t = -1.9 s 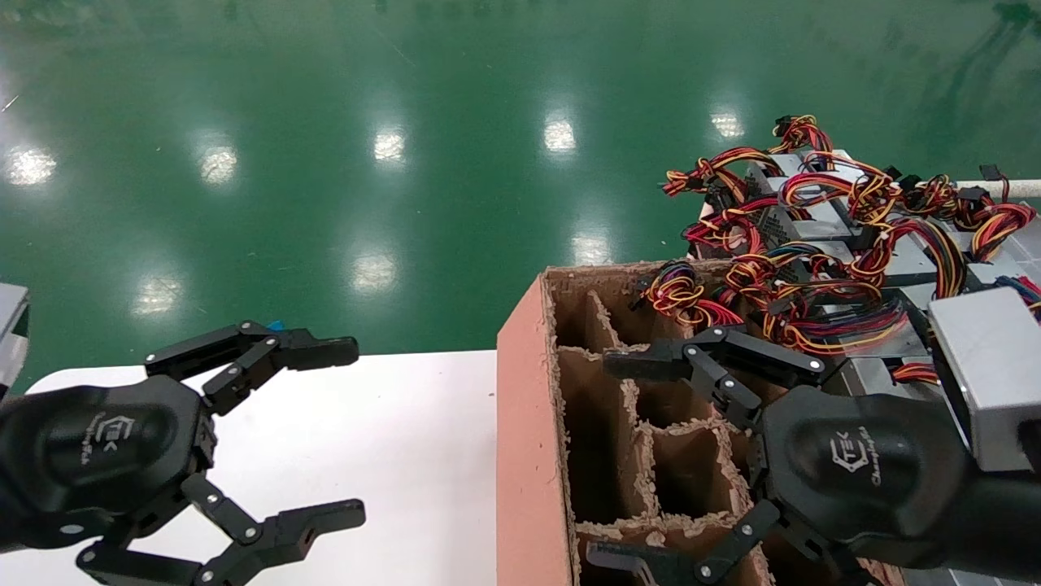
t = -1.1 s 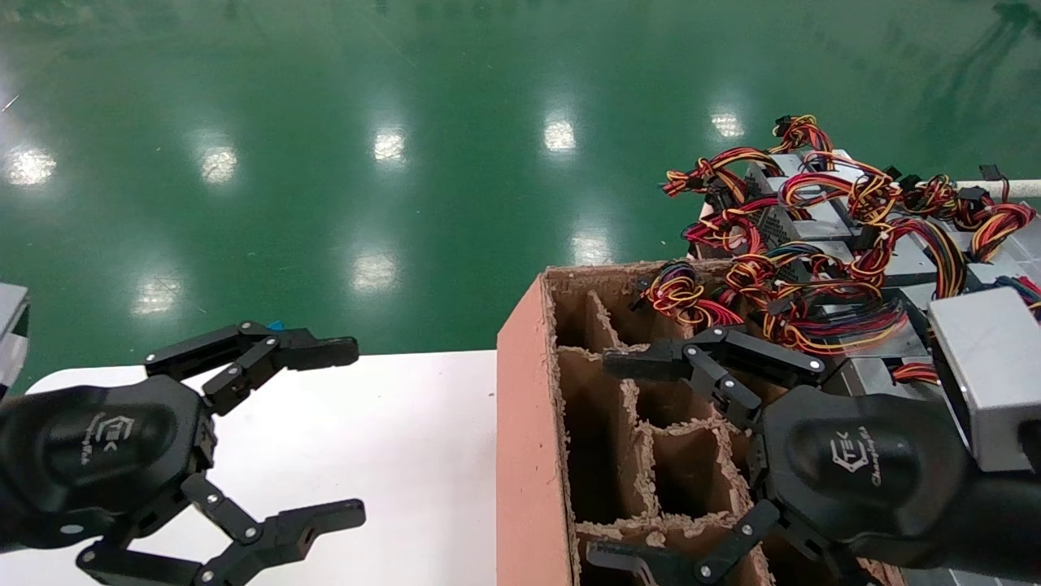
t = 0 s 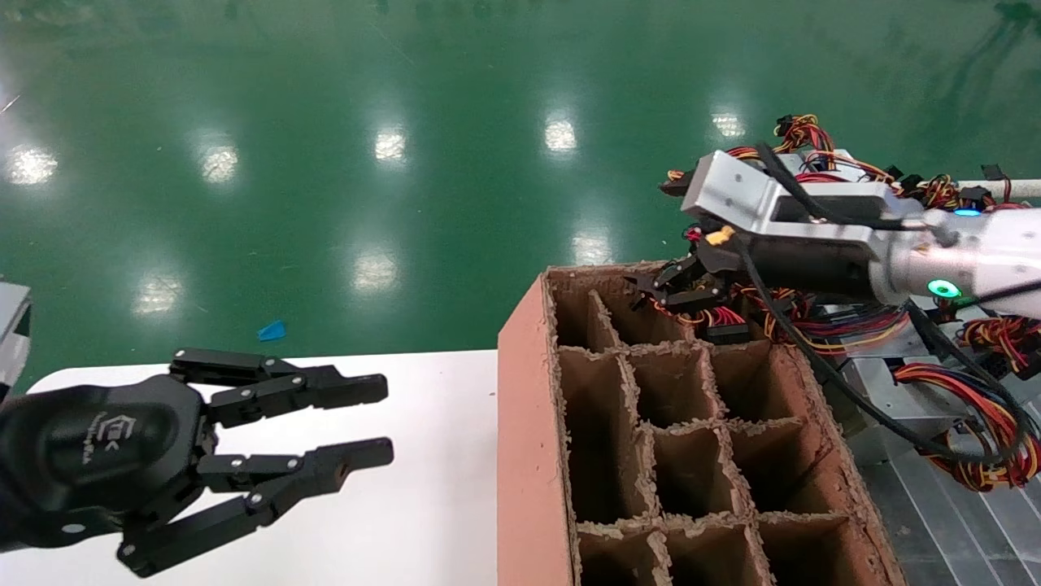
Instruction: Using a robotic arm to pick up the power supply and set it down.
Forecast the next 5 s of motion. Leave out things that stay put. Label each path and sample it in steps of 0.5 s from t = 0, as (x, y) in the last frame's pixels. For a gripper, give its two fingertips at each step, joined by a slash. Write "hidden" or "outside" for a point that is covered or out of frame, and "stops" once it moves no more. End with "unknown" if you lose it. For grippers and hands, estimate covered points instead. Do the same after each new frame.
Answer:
grey power supply with coloured cables: (693, 322) (693, 322) (693, 322) (695, 323) (706, 308) (748, 189) (852, 80) (978, 71) hidden hidden hidden
left gripper: (385, 387)/(392, 449) (388, 406)/(391, 431) stops
right gripper: (660, 187)/(626, 282) (670, 232)/(646, 310) (679, 270)/(664, 315) (687, 291)/(679, 309) (705, 260)/(698, 273) outside outside outside outside outside outside

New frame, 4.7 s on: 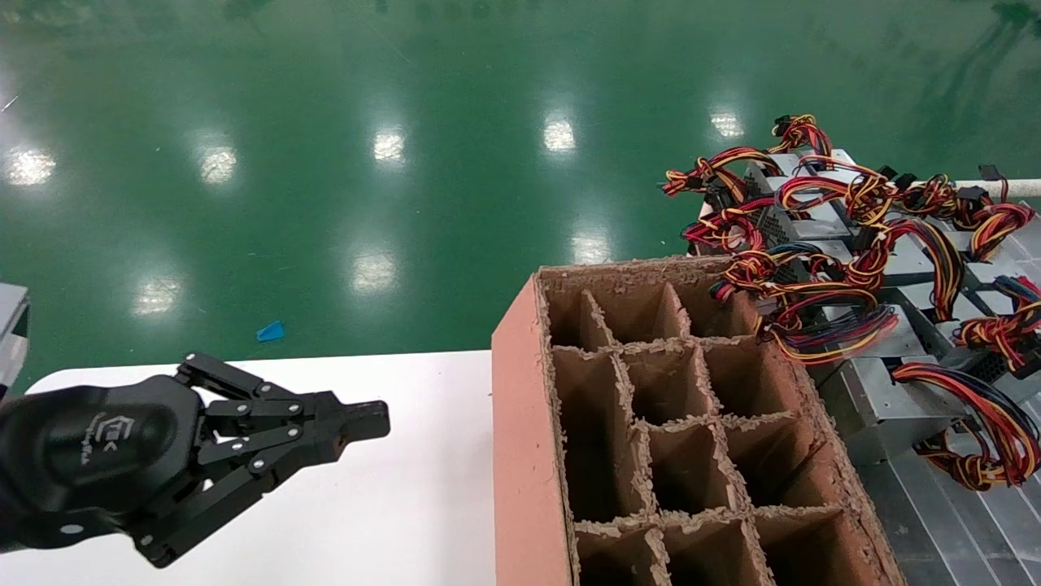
grey power supply with coloured cables: hidden hidden hidden hidden hidden (1022, 211) (1029, 225) (1036, 237) (1028, 242) (1014, 243) (1005, 244)

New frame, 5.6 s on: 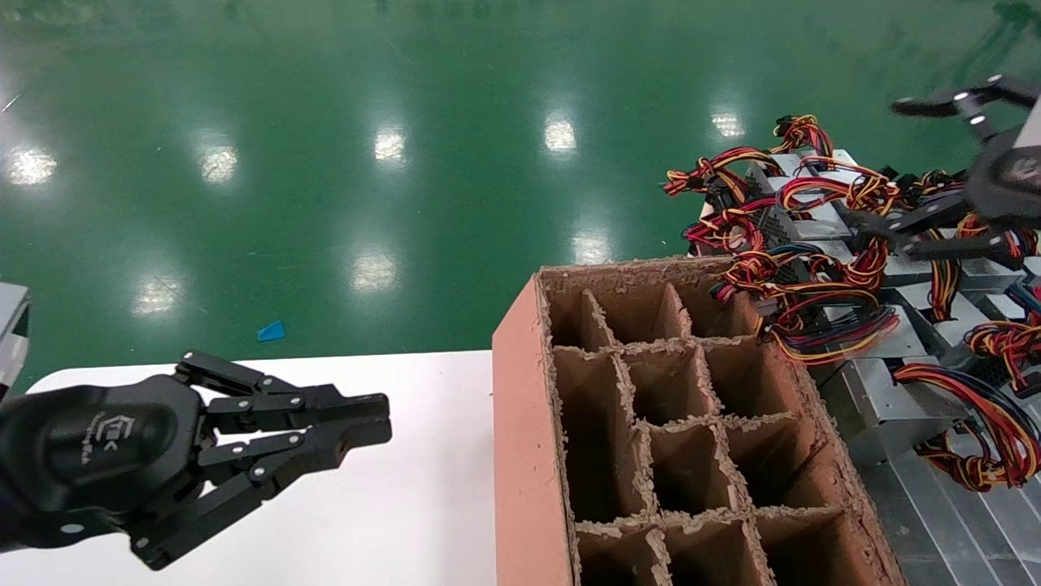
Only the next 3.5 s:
left gripper: (387, 405)/(390, 430) (380, 380)/(386, 462) (366, 358)/(373, 494) (357, 350)/(364, 510) stops
right gripper: (893, 107)/(839, 213) (752, 195)/(713, 315) (640, 315)/(611, 473) (592, 385)/(575, 577) (602, 369)/(585, 560) (605, 363)/(589, 552) stops

